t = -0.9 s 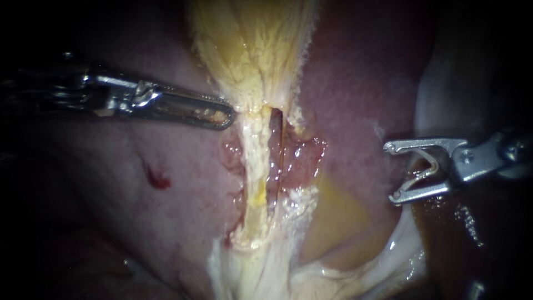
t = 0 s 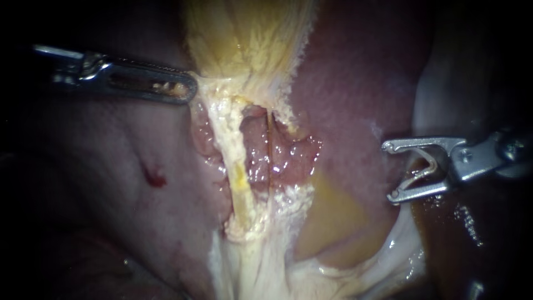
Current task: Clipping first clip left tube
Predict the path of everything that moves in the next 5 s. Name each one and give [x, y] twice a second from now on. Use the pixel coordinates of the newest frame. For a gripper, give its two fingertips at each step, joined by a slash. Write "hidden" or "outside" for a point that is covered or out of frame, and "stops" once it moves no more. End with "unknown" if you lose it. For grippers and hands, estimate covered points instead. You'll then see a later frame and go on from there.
white surgical clip: [416, 171] [388, 172] [344, 176] [299, 191] [287, 190] [276, 190] [261, 204] [246, 211] [237, 215] [238, 224] [236, 231]
thick pale tube (cystic duct): [236, 166] [236, 166] [236, 166] [237, 167] [237, 167] [237, 167] [235, 167] [231, 168] [228, 170] [227, 173] [225, 175]
left gripper: [196, 89]/[195, 83] [197, 92]/[196, 86] [199, 93]/[198, 87] [201, 93]/[200, 88] stops
right gripper: [383, 146]/[388, 198] [354, 146]/[357, 201] [312, 152]/[313, 207] [270, 169]/[269, 221] [260, 170]/[258, 219] [250, 171]/[247, 217] [234, 185]/[230, 234] [212, 194]/[214, 242] [200, 199]/[206, 246] [200, 207]/[208, 256] [197, 214]/[206, 264]

